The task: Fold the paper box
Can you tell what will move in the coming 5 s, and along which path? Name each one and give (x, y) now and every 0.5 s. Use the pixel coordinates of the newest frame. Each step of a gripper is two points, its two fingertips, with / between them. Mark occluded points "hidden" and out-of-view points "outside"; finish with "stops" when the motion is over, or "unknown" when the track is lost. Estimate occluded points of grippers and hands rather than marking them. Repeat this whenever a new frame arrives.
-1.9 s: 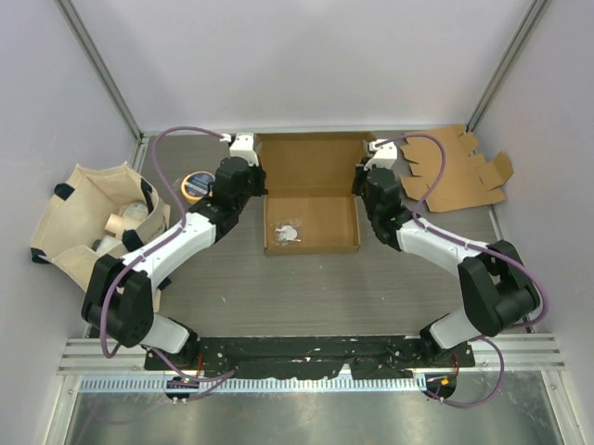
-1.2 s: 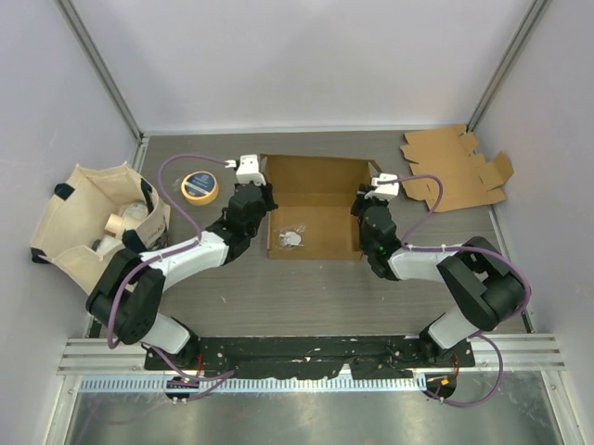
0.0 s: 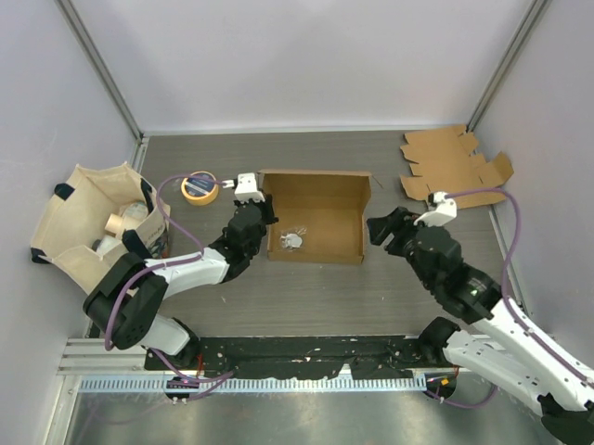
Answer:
brown cardboard box: (316, 217) (316, 217) (315, 219) (310, 231) (308, 232) (307, 232) (308, 236) (308, 239) (314, 242) (318, 243) (320, 240)
robot's left gripper: (269, 195)/(270, 195) (270, 195)/(270, 195) (270, 195)/(271, 195) (261, 212)/(271, 211) (243, 246)/(263, 244) (281, 209)/(299, 212) (280, 223)/(292, 220) (273, 238)/(287, 236) (259, 227)/(282, 222) (256, 227)/(279, 216) (254, 235)/(275, 222)
robot's right gripper: (369, 220)/(391, 226) (372, 156)/(398, 167) (351, 176)/(369, 187) (351, 199)/(364, 207) (347, 207)/(363, 211) (348, 201)/(368, 203) (330, 233)/(336, 236) (342, 244)/(346, 249) (355, 236)/(365, 241) (357, 220)/(366, 225) (364, 221)/(369, 226)

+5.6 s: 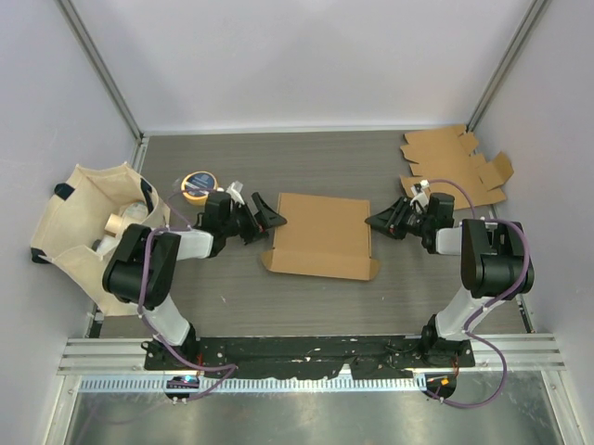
brown cardboard box: (322, 236) (323, 235) (322, 233) (318, 238) (314, 245) (313, 248) (316, 250) (324, 253) (331, 255) stops
robot's left gripper: (268, 233)/(285, 220) (286, 228)/(293, 215) (286, 224)/(291, 211) (275, 236)/(283, 218) (269, 246)/(276, 226) (269, 252)/(276, 230) (252, 244)/(265, 220) (227, 230)/(247, 230) (235, 232)/(256, 249) (251, 224)/(264, 238) (266, 221)/(274, 231)
robot's right gripper: (368, 222)/(371, 225) (369, 222)/(372, 225) (366, 214)/(385, 223) (299, 262)/(315, 232) (291, 269)/(303, 237) (296, 263)/(306, 235) (304, 257)/(312, 233) (309, 249)/(317, 227) (313, 258)/(321, 238) stops

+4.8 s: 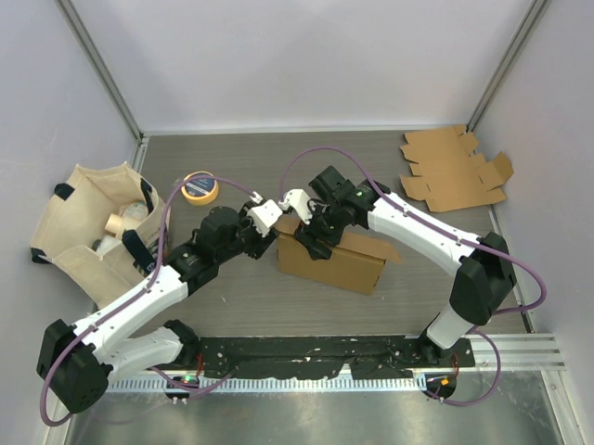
brown cardboard box: (332, 256) (329, 254) (330, 256) (329, 262) (322, 264) (318, 261) (316, 261) (317, 262) (320, 262) stops
robot's left gripper: (262, 221)/(275, 236) (270, 225)/(271, 226) (267, 227)/(267, 227) (272, 231)/(272, 232) (261, 244)/(261, 244) (260, 246)/(260, 246) (260, 247)/(260, 247) (262, 249)/(262, 249) (262, 253)/(262, 253) (263, 251)/(263, 251) (267, 250)/(268, 250)
robot's right gripper: (313, 258)/(320, 238) (310, 257)/(318, 237) (308, 254)/(324, 229) (317, 257)/(338, 234) (297, 260)/(313, 232) (298, 237)/(321, 209) (335, 230)/(355, 222) (304, 263)/(305, 262) (312, 254)/(312, 253) stops

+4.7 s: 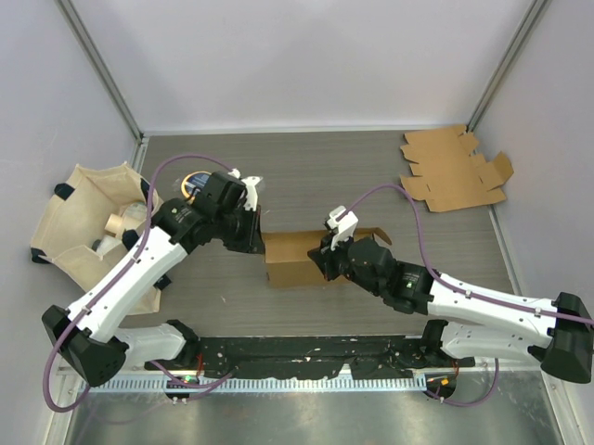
robot's right gripper: (310, 251)/(311, 251) (310, 250)/(311, 250) (310, 250)/(311, 250) (309, 250)/(310, 250) (309, 250)/(309, 250) (310, 251)/(311, 250) (367, 242)/(391, 237) (385, 248)/(400, 245) (370, 253)/(390, 248) (376, 248)/(389, 246) (374, 246)/(375, 246)

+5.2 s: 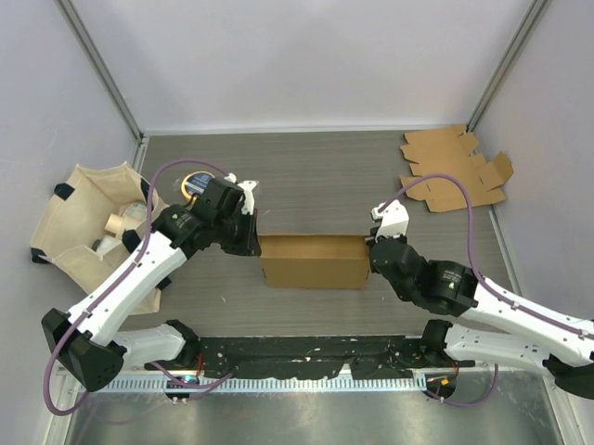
robot's left gripper: (261, 252)/(261, 252) (253, 253)/(262, 254) (251, 251)/(265, 252) (257, 248)/(265, 249) (259, 247)/(267, 248) (260, 246)/(267, 247) (258, 246)/(265, 247) (244, 258)/(266, 260) (229, 242)/(259, 243) (242, 226)/(261, 213) (251, 234)/(261, 225)
robot's right gripper: (371, 242)/(372, 242) (368, 247)/(369, 247) (364, 250)/(365, 249) (368, 252)/(369, 252) (369, 253)/(370, 253) (372, 253)/(372, 253) (366, 245)/(366, 246) (347, 249)/(370, 248) (366, 235)/(398, 240) (366, 213)/(395, 226) (358, 226)/(374, 234)

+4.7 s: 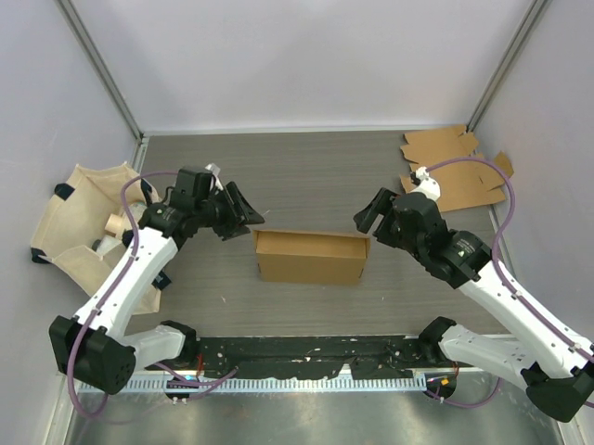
robot's left gripper: (250, 229)/(263, 219) (249, 236)/(262, 227) (255, 244)/(262, 239) (251, 249)/(262, 243) (247, 252)/(266, 243) (246, 252)/(262, 245) (246, 252)/(264, 243) (243, 245)/(256, 237) (246, 231)/(256, 226) (250, 232)/(254, 230) (244, 242)/(253, 238)
robot's right gripper: (357, 217)/(382, 227) (357, 232)/(374, 240) (357, 238)/(368, 243) (357, 236)/(366, 240) (352, 239)/(366, 243) (356, 243)/(365, 245) (354, 244)/(364, 246) (355, 249)/(364, 251) (354, 249)/(363, 251) (352, 248)/(361, 250) (346, 235)/(356, 236)

